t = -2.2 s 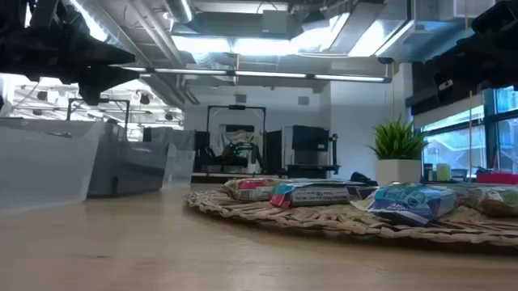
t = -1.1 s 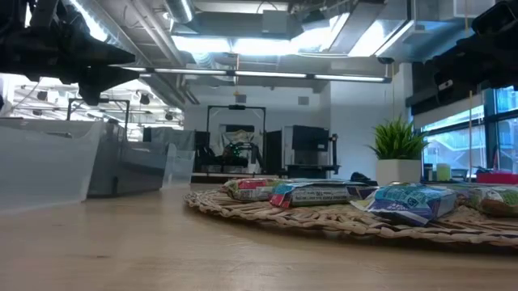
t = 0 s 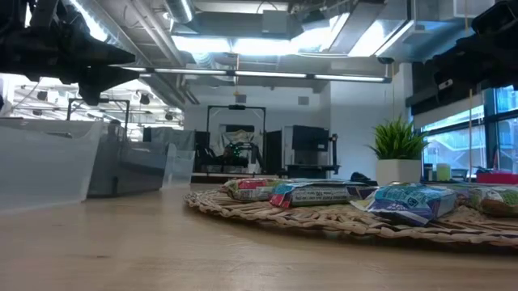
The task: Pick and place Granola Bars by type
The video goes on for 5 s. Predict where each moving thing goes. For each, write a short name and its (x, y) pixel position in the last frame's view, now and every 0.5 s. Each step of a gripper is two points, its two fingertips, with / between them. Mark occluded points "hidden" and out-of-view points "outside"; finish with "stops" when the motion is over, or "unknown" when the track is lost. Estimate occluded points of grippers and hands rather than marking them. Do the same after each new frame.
robot's left gripper: (139, 75)/(135, 61) (139, 75)/(135, 61) (140, 74)/(136, 60) (140, 74)/(137, 61) (140, 60)/(138, 45) (140, 43)/(138, 28) (165, 19)/(167, 6) (244, 50)/(249, 42) (294, 125)/(298, 121) (287, 176)/(291, 176) (278, 188)/(282, 189)
robot's right gripper: (455, 44)/(432, 60) (430, 53)/(415, 64) (413, 61)/(405, 75) (411, 64)/(404, 75) (404, 67)/(401, 76) (395, 92)/(395, 98) (391, 91)/(392, 97) (391, 86)/(392, 94) (391, 90)/(392, 97) stops

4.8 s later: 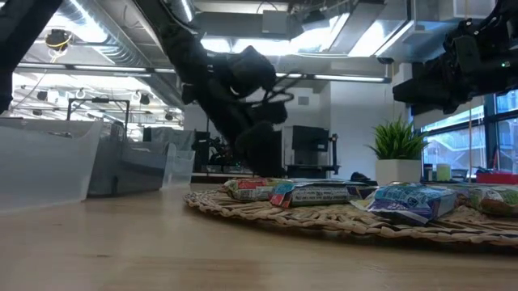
orange and white granola bar: hidden hidden (273, 155) (237, 121) (191, 125) hidden hidden hidden hidden hidden hidden
robot's left gripper: (279, 186)/(282, 186) (278, 188)/(280, 189) (279, 176)/(280, 176) (227, 109)/(228, 109) (171, 149)/(175, 148) (159, 154)/(163, 154) (158, 154)/(165, 154) (231, 93)/(238, 87) (261, 75)/(263, 66) (270, 147)/(271, 144) (260, 183)/(262, 186)

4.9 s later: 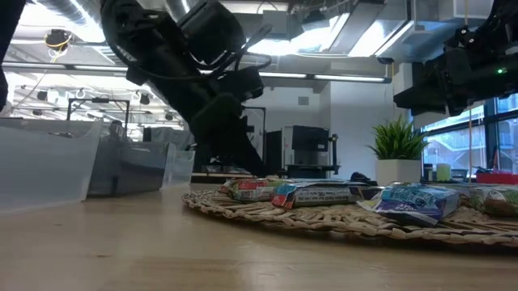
red and teal granola bar: (282, 185) (282, 185) (280, 146) (220, 117) (145, 114) (116, 140) (114, 141) hidden hidden hidden hidden
robot's left gripper: (263, 175)/(265, 176) (259, 188)/(260, 190) (264, 173)/(265, 173) (223, 95)/(226, 93) (139, 112)/(144, 110) (111, 141)/(116, 140) (111, 143)/(116, 142) (113, 141)/(125, 139) (130, 135)/(141, 132) (136, 132)/(144, 130) (143, 129)/(149, 127)
robot's right gripper: (392, 100)/(395, 105) (393, 100)/(395, 105) (393, 100)/(395, 105) (393, 101)/(395, 106) (393, 101)/(395, 106) (393, 101)/(395, 106) (393, 101)/(395, 106) (390, 76)/(392, 83) (381, 32)/(371, 37) (379, 86)/(358, 90) (435, 112)/(383, 125)

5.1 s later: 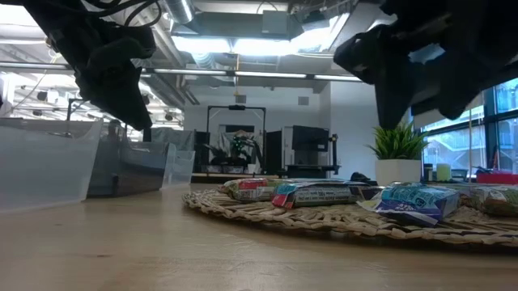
blue and purple granola bar: (413, 203) (413, 203) (412, 202) (404, 174) (376, 65) hidden hidden hidden hidden hidden hidden
robot's left gripper: (143, 129)/(149, 127) (147, 127)/(153, 124) (147, 127)/(153, 124) (148, 126)/(154, 123) (182, 82)/(183, 73) outside outside outside outside outside outside
robot's right gripper: (439, 115)/(384, 129) (446, 129)/(375, 133) (440, 225)/(383, 209) (421, 219)/(399, 213) outside outside outside outside outside outside outside

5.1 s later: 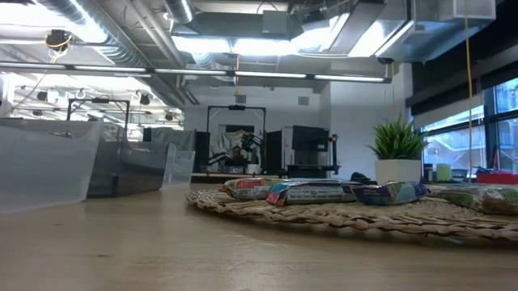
blue and purple granola bar: hidden hidden (26, 15) (26, 68) (18, 109) (10, 138) (11, 180) stops
red and teal granola bar: (316, 185) (316, 185) (316, 185) (316, 185) (316, 185) (316, 185) (316, 185) (311, 183) (293, 134) (278, 86) hidden
robot's left gripper: outside outside outside (34, 102)/(25, 89) outside outside outside (24, 77)/(8, 30) (134, 71)/(128, 38) (218, 15)/outside outside
robot's right gripper: outside outside (292, 28)/(291, 48) (279, 94)/(283, 101) (299, 131)/(298, 130) (315, 145)/(306, 144) (329, 187)/(316, 181) (325, 200)/(318, 196) (319, 177)/(316, 175) (259, 21)/(261, 26) outside

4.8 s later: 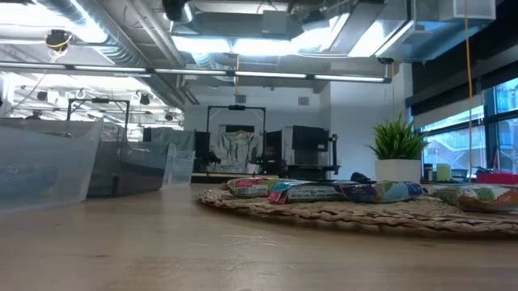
red and teal granola bar: hidden hidden hidden (253, 1) (240, 11) (184, 58) (130, 103) (117, 121) (117, 124) hidden hidden
robot's left gripper: outside outside outside outside outside (198, 36)/(200, 28) (134, 105)/(139, 100) (114, 124)/(119, 120) (118, 124)/(124, 121) (116, 125)/(125, 120) (117, 121)/(127, 113)
robot's right gripper: outside outside outside outside outside (282, 46)/(283, 62) (282, 88)/(283, 99) (290, 132)/(290, 141) (280, 170)/(279, 172) (289, 197)/(286, 193) (294, 199)/(291, 196)

